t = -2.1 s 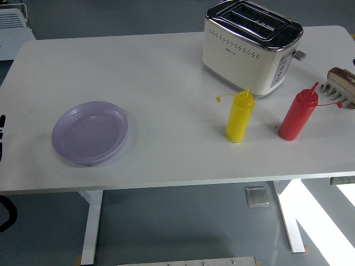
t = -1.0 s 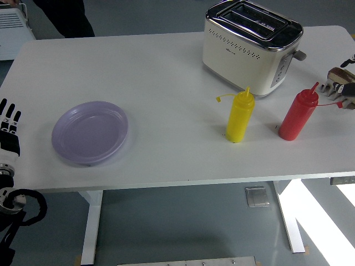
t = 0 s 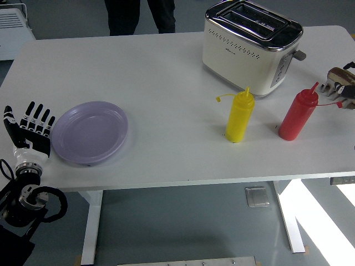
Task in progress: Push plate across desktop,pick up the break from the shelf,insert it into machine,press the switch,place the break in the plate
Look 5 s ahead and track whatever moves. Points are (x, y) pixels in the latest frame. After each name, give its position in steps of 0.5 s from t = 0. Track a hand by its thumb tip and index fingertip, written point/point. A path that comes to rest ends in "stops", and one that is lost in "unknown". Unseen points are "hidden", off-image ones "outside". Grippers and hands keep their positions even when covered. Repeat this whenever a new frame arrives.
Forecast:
purple plate: (90, 132) (102, 132) (118, 131) (130, 135) (142, 137) (150, 140) (158, 143) stops
slice of bread: (343, 84) (344, 83) (345, 81) (346, 77) (348, 70) (350, 53) (347, 35) (326, 13) (294, 4) (266, 3) (258, 7)
left robot hand: (8, 107)/(33, 103) (28, 104)/(53, 100) (48, 102)/(73, 99) (65, 100)/(89, 99) (79, 99)/(103, 99) (89, 100)/(113, 100) (95, 99)/(119, 100) (73, 87)/(99, 87) (24, 81)/(53, 78) (1, 80)/(18, 75) (0, 80)/(15, 76)
right robot hand: (336, 85)/(344, 68) (341, 81)/(346, 67) (346, 77)/(349, 65) (351, 70)/(354, 60) (353, 65)/(354, 54) (354, 48)/(354, 37) (354, 27)/(354, 16) (342, 6)/(344, 2) (311, 0)/(314, 0) (278, 0)/(282, 0) (266, 0)/(269, 0)

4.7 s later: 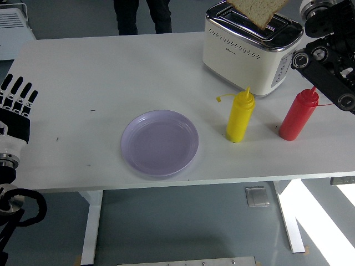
slice of bread: (258, 3) (258, 9) (256, 14) (248, 17) (246, 23) (245, 15) (243, 18) (241, 21) stops
left robot hand: (0, 80)/(11, 75) (0, 80)/(17, 76) (0, 79)/(17, 75) (0, 78)/(18, 73) (0, 78)/(19, 73) (0, 78)/(21, 74) (0, 80)/(18, 76) (0, 83)/(13, 78) (0, 86)/(1, 78) stops
right robot hand: (268, 0)/(272, 0) (265, 0)/(267, 0) (256, 3)/(259, 0) (243, 8)/(247, 0) (242, 14)/(245, 4) (239, 8)/(243, 0) (254, 3)/(256, 0) (284, 0)/(283, 0) (348, 7)/(344, 6) (328, 40)/(320, 35) (309, 62)/(301, 59)

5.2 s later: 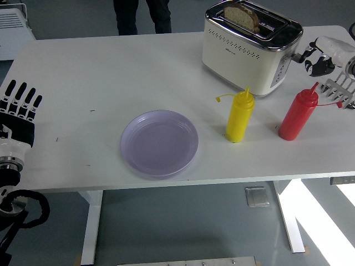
slice of bread: (241, 23) (241, 23) (241, 23) (241, 29) (240, 32) (240, 33) (240, 30) (241, 23) stops
gray toaster lever: (298, 58) (298, 58) (297, 59) (294, 67) (291, 72) (290, 74) (293, 69) (298, 58) (298, 58) (298, 58) hidden
left robot hand: (0, 87)/(4, 79) (0, 87)/(5, 79) (0, 88)/(6, 80) (0, 88)/(6, 80) (0, 88)/(6, 79) (0, 88)/(5, 79) (0, 88)/(4, 80) (0, 90)/(3, 82) (0, 92)/(4, 83) (0, 103)/(7, 86) (0, 111)/(18, 91)
right robot hand: (307, 63)/(300, 61) (304, 59)/(295, 59) (305, 60)/(295, 60) (300, 69)/(292, 67) (297, 76)/(288, 73) (295, 78)/(287, 75) (304, 68)/(295, 64) (326, 30)/(319, 25) (306, 1)/(300, 0) (255, 5)/(254, 0) (244, 12)/(243, 0)

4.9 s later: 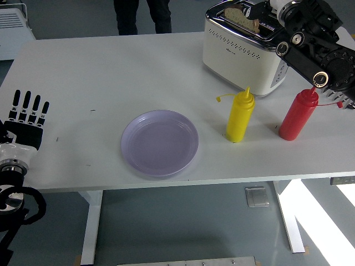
slice of bread: (241, 23) (241, 23) (241, 23) (241, 23) (242, 23) (242, 20) (244, 13) (249, 6) (249, 1) (235, 9) (209, 39)
left robot hand: (0, 111)/(18, 91) (0, 112)/(19, 92) (0, 112)/(20, 92) (0, 112)/(22, 93) (0, 113)/(21, 94) (0, 111)/(13, 92) (0, 110)/(7, 90) (0, 109)/(3, 89) (0, 110)/(0, 90) (0, 112)/(0, 92) (0, 113)/(0, 93)
right robot hand: (245, 12)/(244, 0) (240, 13)/(240, 0) (237, 17)/(237, 2) (237, 23)/(237, 5) (240, 17)/(240, 5) (240, 12)/(242, 2) (242, 4)/(245, 1) (248, 0)/(250, 0) (249, 0)/(252, 0) (239, 0)/(242, 0) (213, 14)/(215, 11)

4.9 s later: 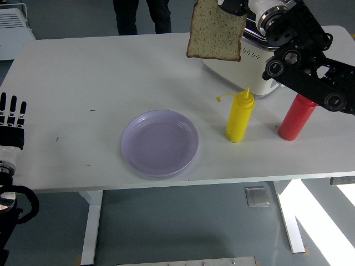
slice of bread: (217, 27) (180, 87) (171, 111) (163, 130) (159, 138) (160, 140) (159, 141) stops
right robot hand: (221, 2)/(224, 0) (180, 62)/(179, 53) (170, 87)/(170, 78) (161, 107)/(162, 98) (155, 114)/(155, 105) (153, 114)/(148, 106) (149, 112)/(140, 106) (142, 93)/(133, 83) (174, 30)/(165, 25) outside outside

